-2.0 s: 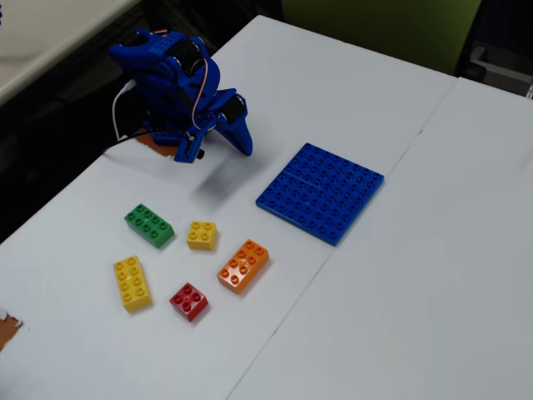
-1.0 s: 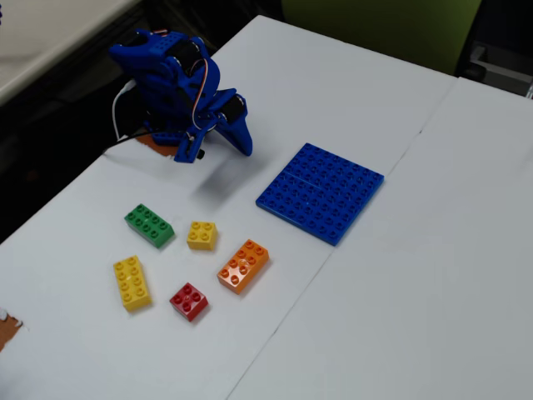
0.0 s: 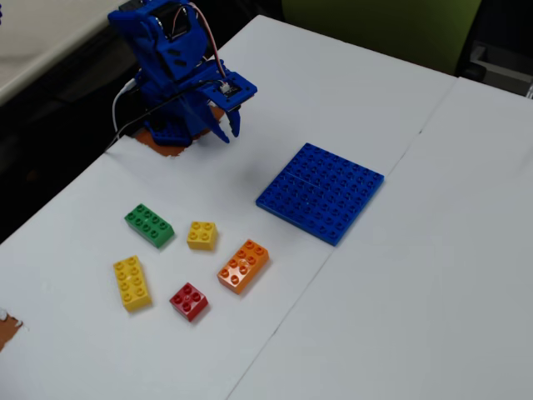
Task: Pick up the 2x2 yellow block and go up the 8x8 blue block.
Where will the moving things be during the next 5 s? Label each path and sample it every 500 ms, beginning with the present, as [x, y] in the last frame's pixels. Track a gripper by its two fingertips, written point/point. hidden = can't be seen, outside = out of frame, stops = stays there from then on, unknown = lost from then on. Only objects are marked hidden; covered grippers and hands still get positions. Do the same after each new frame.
2x2 yellow block: [202, 236] [202, 236] [202, 236] [202, 236] [202, 236] [204, 234] [189, 162] [227, 116] [282, 110] [324, 111] [318, 138]
gripper: [229, 145]/[234, 142] [204, 180]/[216, 168] [201, 221]/[208, 206] [197, 243]/[203, 223] [204, 253]/[214, 231] [207, 249]/[215, 237] [184, 171]/[197, 162] [221, 128]/[236, 120] [279, 76]/[295, 64] [323, 134]/[335, 123] [316, 153]/[327, 143]

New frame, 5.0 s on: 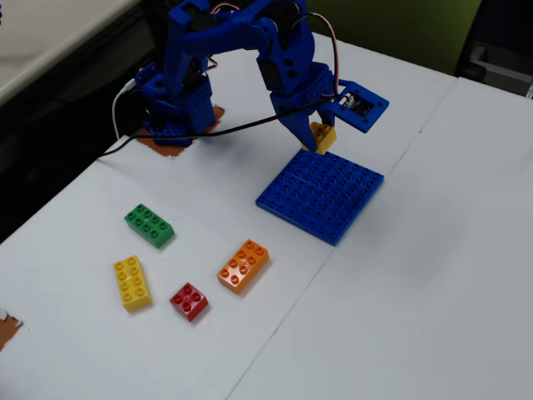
2x2 yellow block: [318, 138] [315, 144] [312, 147] stops
gripper: [316, 153]/[327, 143] [315, 160]/[327, 149] [310, 162]/[321, 152] stops

